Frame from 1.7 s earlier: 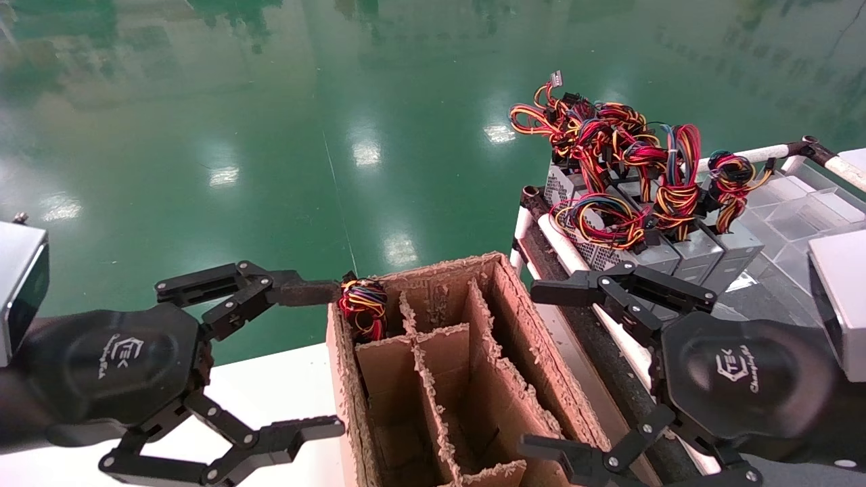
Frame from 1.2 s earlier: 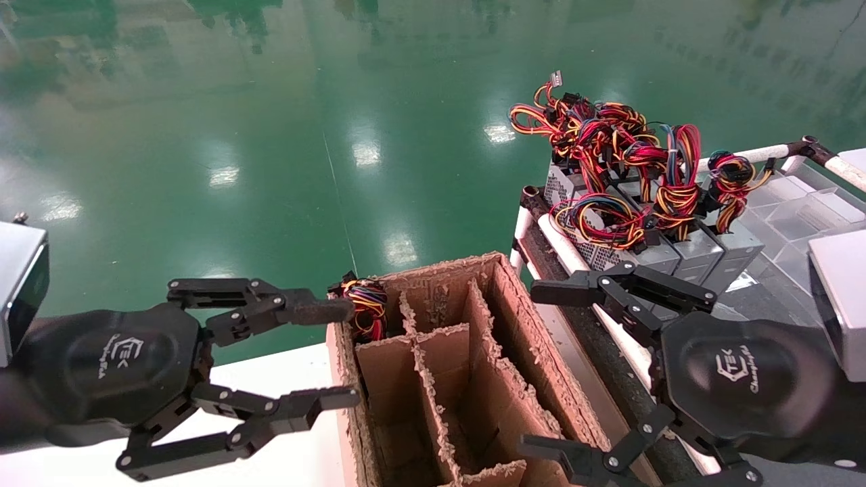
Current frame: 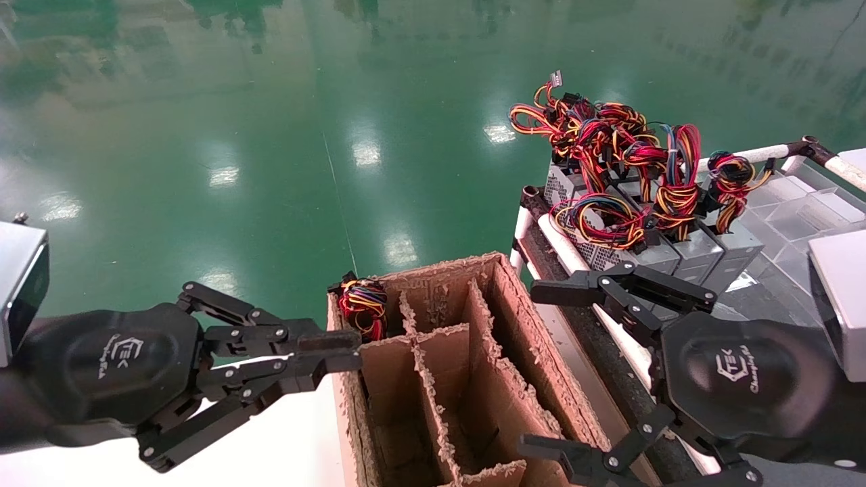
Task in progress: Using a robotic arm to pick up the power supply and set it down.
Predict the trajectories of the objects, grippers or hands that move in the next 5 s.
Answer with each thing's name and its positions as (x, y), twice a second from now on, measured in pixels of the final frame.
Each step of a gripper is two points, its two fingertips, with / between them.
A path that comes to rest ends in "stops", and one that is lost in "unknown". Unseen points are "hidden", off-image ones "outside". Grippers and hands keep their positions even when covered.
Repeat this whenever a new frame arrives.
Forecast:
gray power supply with cables: (371, 327) (371, 327) (371, 327) (371, 327) (371, 327) (371, 327) (371, 327) (371, 327) (372, 325) (383, 299) (406, 242)
robot's left gripper: (360, 357)/(360, 346) (358, 373)/(358, 330) (346, 408)/(347, 304) (331, 432)/(335, 288) stops
robot's right gripper: (522, 442)/(530, 320) (496, 392)/(515, 299) (459, 347)/(487, 277) (432, 308)/(466, 258) (370, 312)/(407, 272) (339, 322)/(372, 275) (348, 323)/(374, 282) (353, 314)/(368, 292) (363, 302)/(368, 295) (373, 250)/(377, 246) (398, 145)/(403, 141)

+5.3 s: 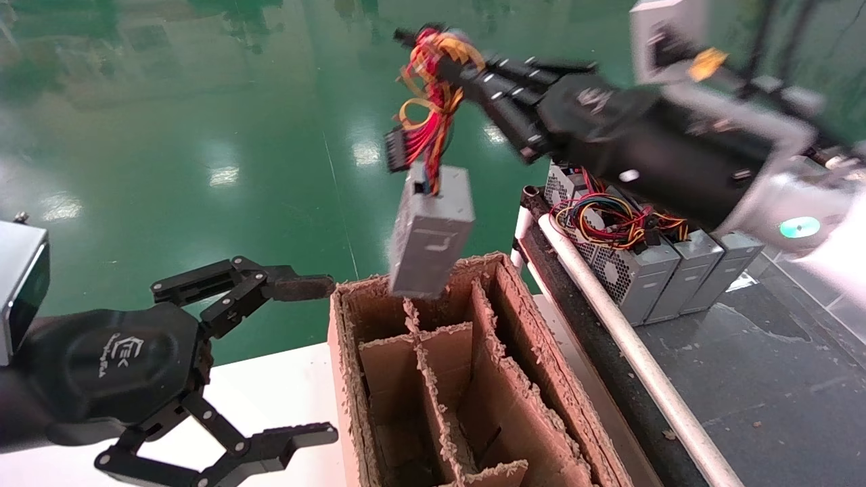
gray power supply with cables: (429, 196) (542, 225) (656, 254) (737, 293) (735, 324) (696, 312) (672, 292) (665, 292) (657, 293) stops
robot's right gripper: (442, 82)/(448, 77) (568, 85)/(573, 80) (698, 144)/(702, 139) (817, 167)/(822, 163) (800, 230)/(805, 225) (723, 228)/(728, 223) (690, 196)/(695, 192) (685, 200)/(692, 193) (691, 207)/(710, 189) (700, 173)/(736, 141) (653, 205)/(689, 156)

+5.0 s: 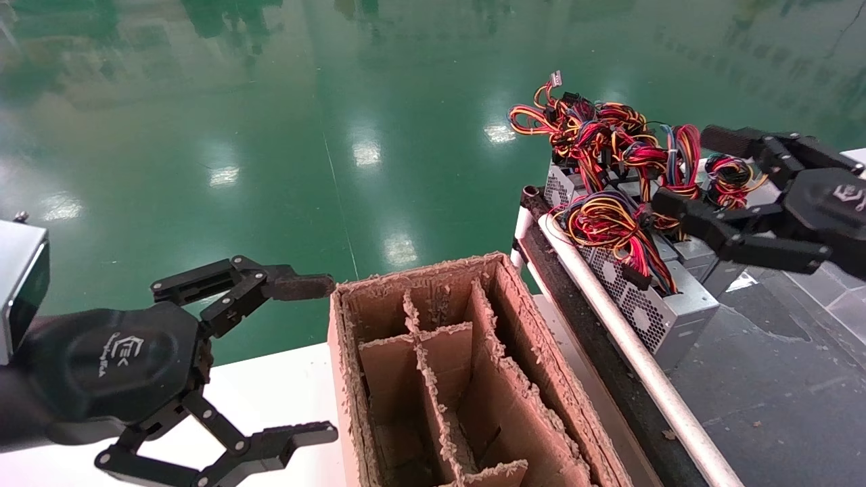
robot's right gripper: (653, 205)/(689, 156) (602, 260)/(630, 195) (557, 339)/(575, 251) (523, 440)/(531, 318) (520, 453)/(526, 327) (522, 446)/(529, 322) stops

